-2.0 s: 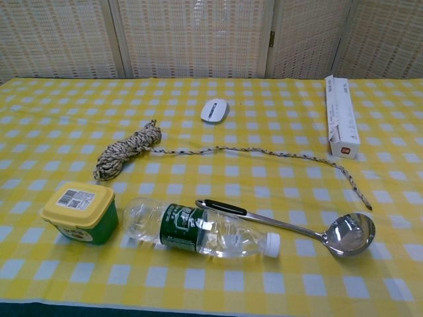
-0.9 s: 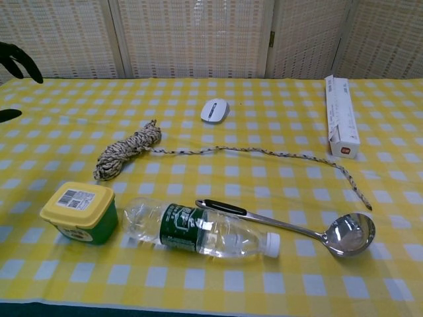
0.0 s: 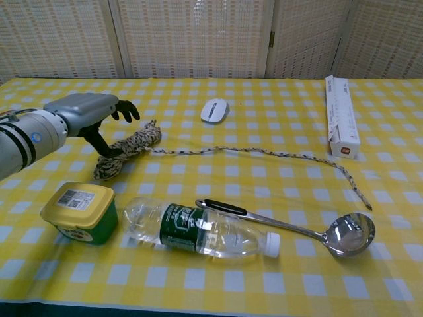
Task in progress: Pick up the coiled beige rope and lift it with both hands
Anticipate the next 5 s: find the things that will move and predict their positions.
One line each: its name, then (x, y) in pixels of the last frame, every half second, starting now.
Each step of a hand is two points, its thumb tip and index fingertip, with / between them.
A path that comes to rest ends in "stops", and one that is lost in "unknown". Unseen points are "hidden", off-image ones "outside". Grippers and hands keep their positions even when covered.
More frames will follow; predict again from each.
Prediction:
coiled beige rope: (165, 153) (165, 153) (163, 151) (162, 151) (160, 148) (160, 143) (148, 135) (123, 126) (110, 123) (108, 126) (111, 132)
left robot hand: (122, 151)/(139, 119) (130, 163)/(143, 130) (109, 161)/(122, 135) (110, 159)/(116, 139) (111, 155)/(116, 135) (113, 147)/(118, 127) (101, 135)/(108, 114) (77, 123)/(84, 101) (64, 120)/(71, 97) (64, 123)/(71, 100) (69, 128)/(76, 106)
right robot hand: outside outside outside outside outside outside outside (352, 135)/(332, 116) (315, 146)/(303, 133) (298, 159)/(290, 151) (291, 167)/(286, 162)

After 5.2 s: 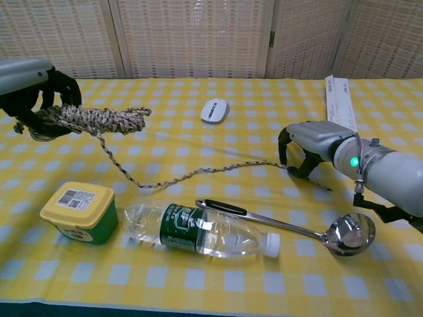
coiled beige rope: (111, 133) (111, 135) (113, 136) (112, 137) (118, 130) (126, 122) (187, 114) (218, 128) (220, 116) (189, 69) (160, 35)
left robot hand: (70, 130)/(77, 108) (71, 131)/(79, 110) (73, 134)/(80, 111) (73, 135)/(81, 113) (80, 129)/(87, 106) (89, 122)/(94, 98) (153, 120)/(160, 92) (194, 151)/(199, 126) (206, 137)/(199, 116) (173, 77)/(159, 66) (147, 32)/(131, 19)
right robot hand: (288, 169)/(284, 164) (283, 168)/(279, 164) (282, 170)/(279, 163) (282, 171)/(279, 164) (281, 164)/(280, 159) (280, 155)/(281, 151) (272, 96)/(274, 90) (248, 38)/(251, 32) (248, 53)/(251, 46) (293, 93)/(295, 86) (309, 112)/(310, 106)

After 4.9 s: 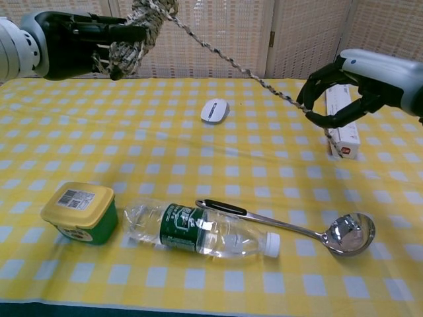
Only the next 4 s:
coiled beige rope: (159, 36) (185, 57) (217, 102) (225, 127) (199, 108) (169, 67) (154, 34) (153, 38) (135, 42)
left robot hand: (147, 32)/(130, 22) (166, 69)/(161, 41) (193, 123)/(198, 90) (206, 149)/(209, 120) (187, 125)/(181, 104) (160, 79)/(148, 61) (141, 45)/(129, 25) (138, 56)/(130, 28) (128, 51)/(120, 26)
right robot hand: (307, 114)/(308, 109) (288, 89)/(289, 84) (244, 62)/(247, 57) (219, 55)/(222, 50) (212, 75)/(215, 69) (225, 83)/(229, 77) (254, 68)/(257, 60) (311, 39)/(308, 15) (414, 62)/(397, 8)

